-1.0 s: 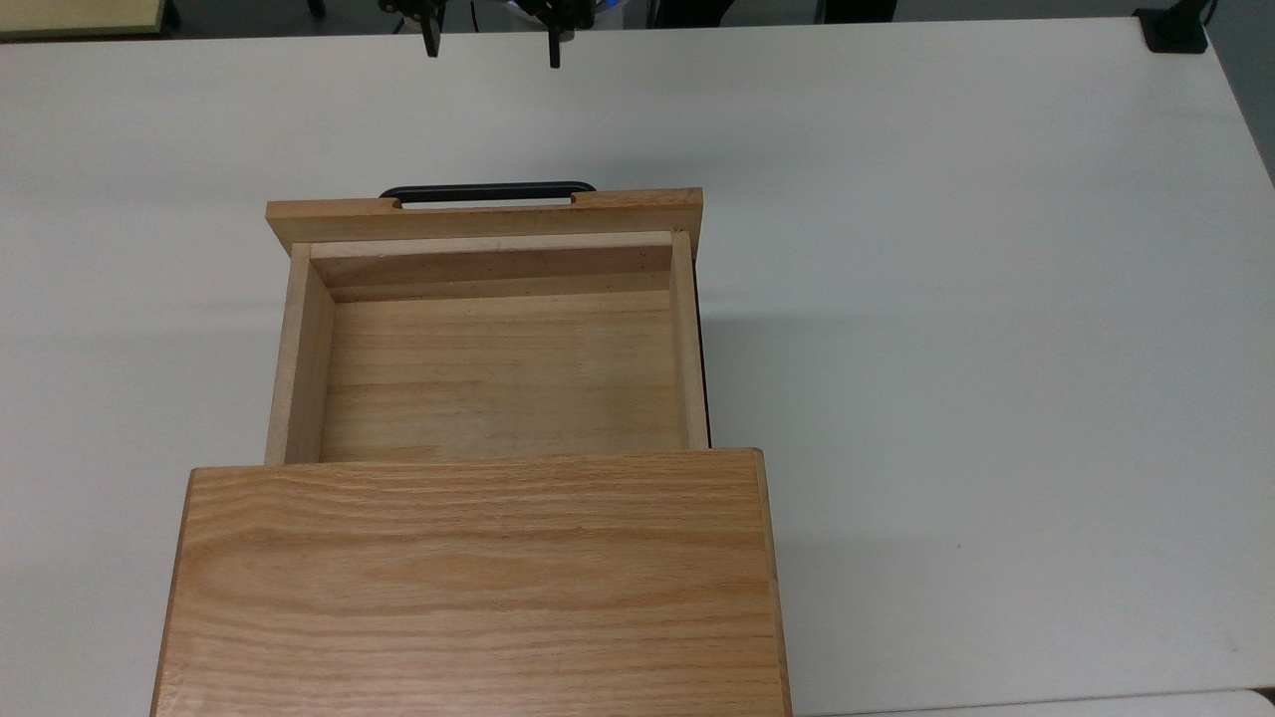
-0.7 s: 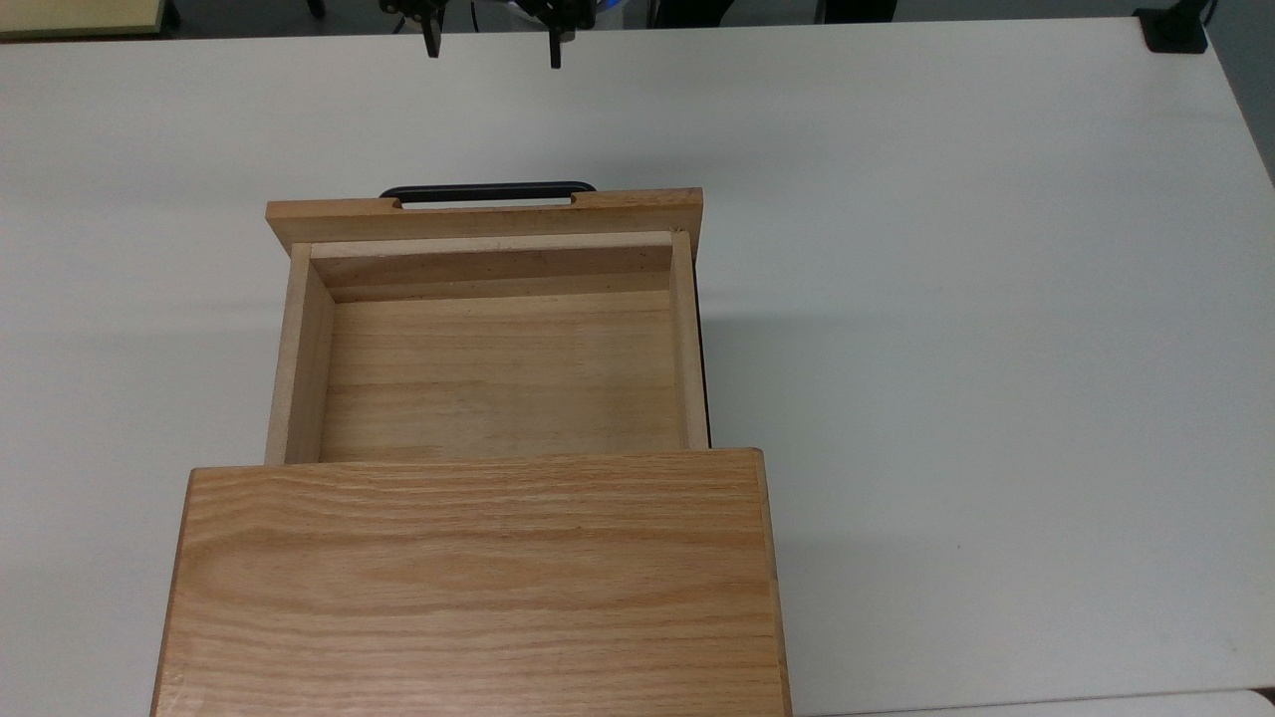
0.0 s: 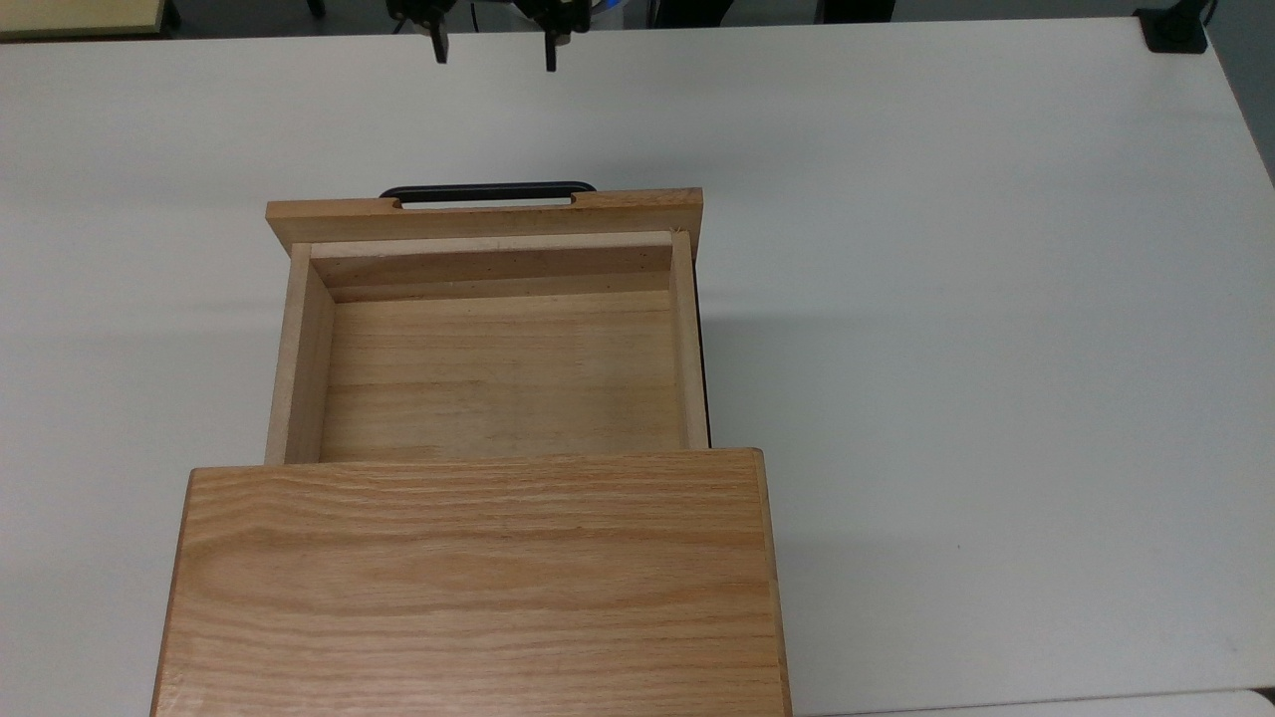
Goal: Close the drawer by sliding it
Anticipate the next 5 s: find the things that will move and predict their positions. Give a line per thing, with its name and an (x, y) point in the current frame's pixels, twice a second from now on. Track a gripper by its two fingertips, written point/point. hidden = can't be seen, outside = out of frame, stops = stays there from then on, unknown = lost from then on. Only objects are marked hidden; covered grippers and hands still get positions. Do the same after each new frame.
wooden drawer with black handle: (494, 349) (494, 349) (494, 349) (494, 349) (490, 416) (485, 534) (481, 609) (480, 623) stops
gripper: (449, 62)/(550, 68) (503, 90)/(508, 90) (507, 134)/(511, 134) (509, 195)/(513, 195) (493, 270)/(497, 270) (475, 387)/(479, 387) (470, 472)/(475, 472) (470, 473)/(475, 473) (492, 383)/(496, 383) (495, 181)/(499, 181) (468, 64)/(500, 65)

